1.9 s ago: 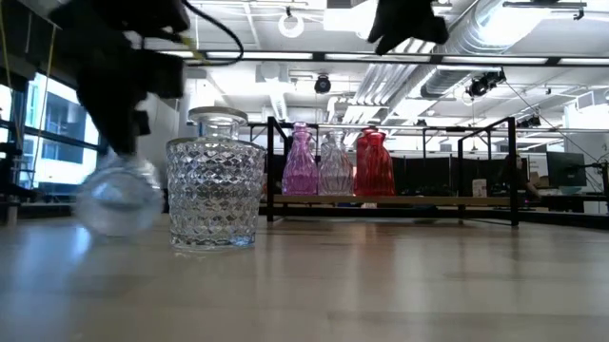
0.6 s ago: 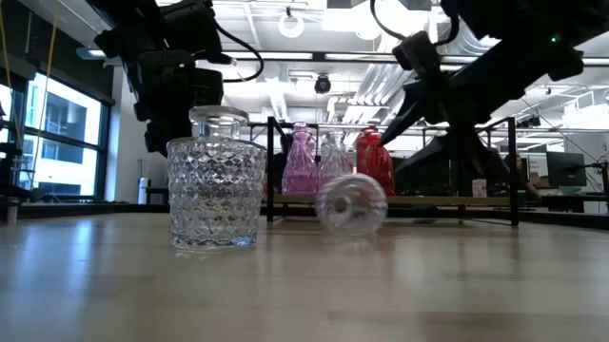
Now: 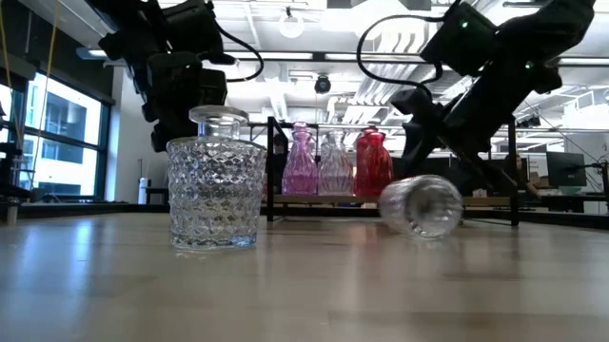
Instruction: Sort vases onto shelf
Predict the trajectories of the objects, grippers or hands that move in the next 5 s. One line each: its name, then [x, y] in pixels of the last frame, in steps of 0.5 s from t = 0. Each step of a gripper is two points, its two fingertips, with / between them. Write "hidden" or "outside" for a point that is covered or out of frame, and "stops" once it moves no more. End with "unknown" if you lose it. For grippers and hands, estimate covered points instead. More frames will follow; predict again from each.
ribbed clear glass vase: [421, 206] [487, 207] [516, 208] [521, 208] [526, 208] [532, 209] [538, 209] [551, 209] [561, 210] [557, 209] [553, 209]
robot's right gripper: [395, 186]/[421, 209] [428, 212]/[457, 229] [451, 223]/[460, 229] [431, 207]/[449, 221] [454, 206]/[482, 219] [484, 196]/[514, 210] [481, 209]/[513, 224] [495, 221]/[530, 236] [516, 228]/[545, 240] [534, 234]/[535, 235] [541, 225]/[541, 225]

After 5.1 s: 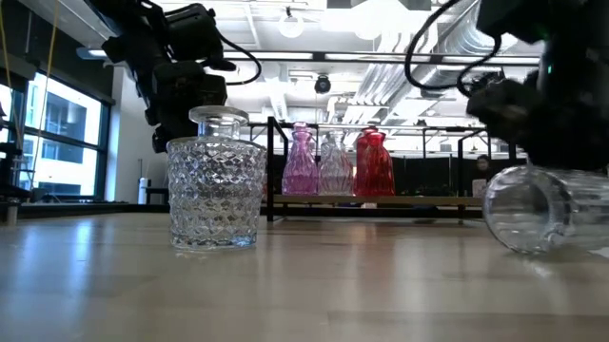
ribbed clear glass vase: [552, 209] [557, 209] [540, 208] [497, 206] [464, 206] [441, 205] [430, 205] [404, 205] [391, 205] [382, 205] [374, 204]
robot's left gripper: [199, 173]/[202, 162] [199, 173]/[203, 162] [199, 173]/[204, 162] [197, 172]/[208, 158] [221, 168]/[230, 149] [288, 188]/[299, 168] [319, 177]/[330, 156] [317, 180]/[328, 159] [314, 195]/[328, 172] [336, 208]/[351, 184] [341, 201]/[356, 178]
robot's right gripper: [552, 213]/[552, 213] [545, 134]/[545, 134] outside [602, 97]/outside [563, 137]/[579, 161] [497, 157]/[510, 180] [463, 175]/[475, 197] [436, 187]/[446, 209] [423, 177]/[432, 198] [409, 176]/[417, 194] [408, 179]/[414, 197]

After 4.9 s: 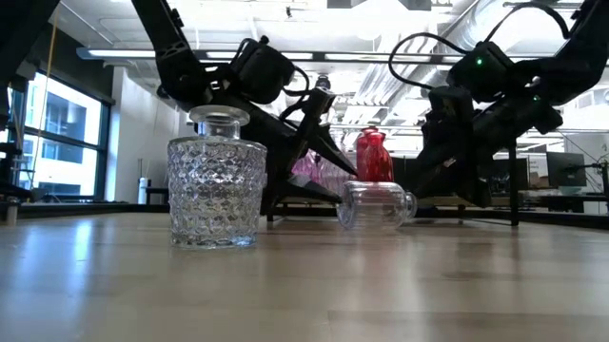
ribbed clear glass vase: [375, 204] [370, 204] [362, 196] [388, 188] [448, 150] [441, 134] [443, 156] [442, 165] [440, 171] [436, 176] [434, 176]
robot's left gripper: [341, 201]/[356, 178] [340, 203]/[356, 181] [332, 213]/[349, 192] [347, 197]/[361, 173] [345, 130]/[355, 105] [290, 97]/[302, 79] [273, 86]/[284, 68] stops
robot's right gripper: [409, 176]/[416, 194] [386, 190]/[392, 209] [383, 176]/[385, 183] [415, 161]/[415, 162] [468, 113]/[469, 114] [454, 106]/[454, 107] [450, 140]/[450, 141] [443, 147]/[443, 147] [441, 155]/[441, 155] [437, 158]/[437, 159] [430, 159]/[433, 161]

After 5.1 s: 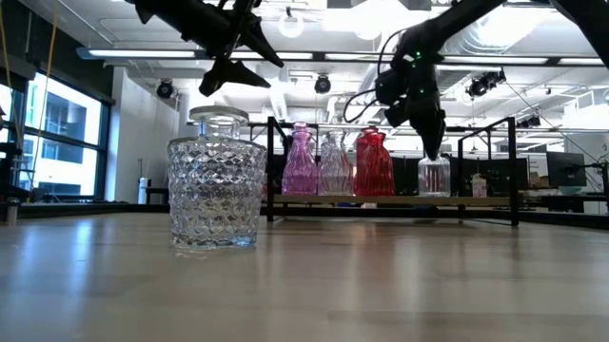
robot's left gripper: [271, 86]/[282, 68] [271, 86]/[282, 68] [265, 65]/[274, 45] [210, 75]/[219, 61] [171, 105]/[179, 87] [169, 96]/[174, 77] [169, 96]/[173, 76] [169, 96]/[174, 76] [169, 98]/[175, 79] [170, 108]/[179, 89] [173, 106]/[183, 86]
robot's right gripper: [431, 159]/[433, 160] [417, 137]/[419, 138] [379, 88]/[382, 95] [300, 58]/[305, 69] [280, 63]/[290, 78] [278, 98]/[293, 116] [262, 114]/[280, 138] [251, 92]/[268, 116] [294, 113]/[310, 133] [281, 102]/[294, 120] [287, 114]/[296, 130]

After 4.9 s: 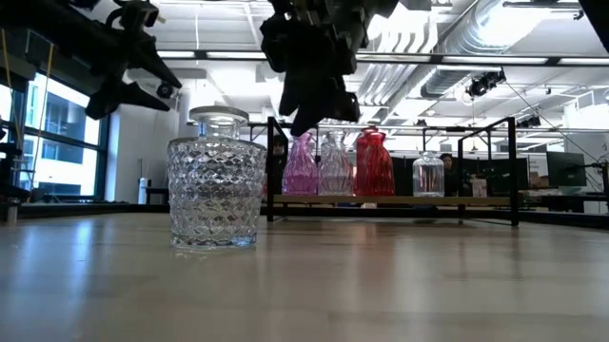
diamond-patterned clear glass vase: [217, 181] [217, 181] [217, 181] [217, 181] [219, 182] [232, 182] [244, 182] [283, 167] [339, 141] [372, 90] [421, 64]
robot's left gripper: [170, 109]/[181, 89] [177, 93]/[183, 71] [174, 87]/[177, 63] [174, 85]/[176, 61] [174, 85]/[176, 61] [174, 85]/[176, 61] [174, 85]/[176, 61] [173, 85]/[176, 61] [170, 82]/[172, 57] [167, 71]/[167, 45] [167, 70]/[167, 44]
robot's right gripper: [289, 115]/[298, 131] [252, 88]/[266, 108] [259, 91]/[272, 112] [239, 116]/[253, 132] [233, 126]/[247, 143] [237, 133]/[251, 149] [248, 142]/[251, 145] [294, 151]/[295, 152] [350, 111]/[350, 112] [379, 57]/[379, 58] [396, 20]/[396, 20]

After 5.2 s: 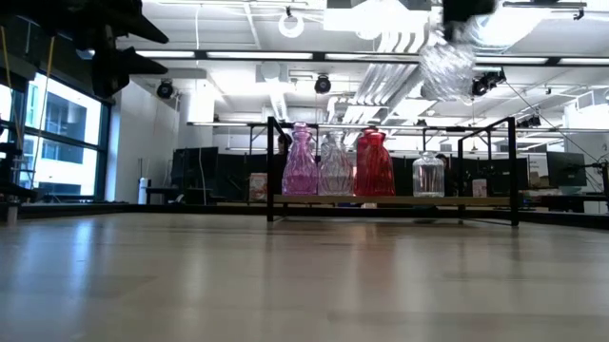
diamond-patterned clear glass vase: [448, 65] [450, 106] [452, 147] [449, 155] [446, 163] [442, 168] [437, 171] stops
robot's left gripper: [167, 71]/[167, 45] [172, 79]/[177, 56] [176, 79]/[182, 55] [177, 78]/[184, 55] [177, 78]/[184, 54] [177, 78]/[184, 54] [177, 77]/[184, 54] [177, 77]/[184, 54] [179, 74]/[185, 50] [180, 70]/[186, 45] [181, 68]/[187, 42]
robot's right gripper: [446, 41]/[446, 41] [452, 93]/[453, 94] [451, 125]/[451, 125] [436, 142]/[436, 142] [441, 145]/[442, 146] [439, 146]/[442, 148] [437, 153]/[440, 154] [436, 150]/[439, 152] stops

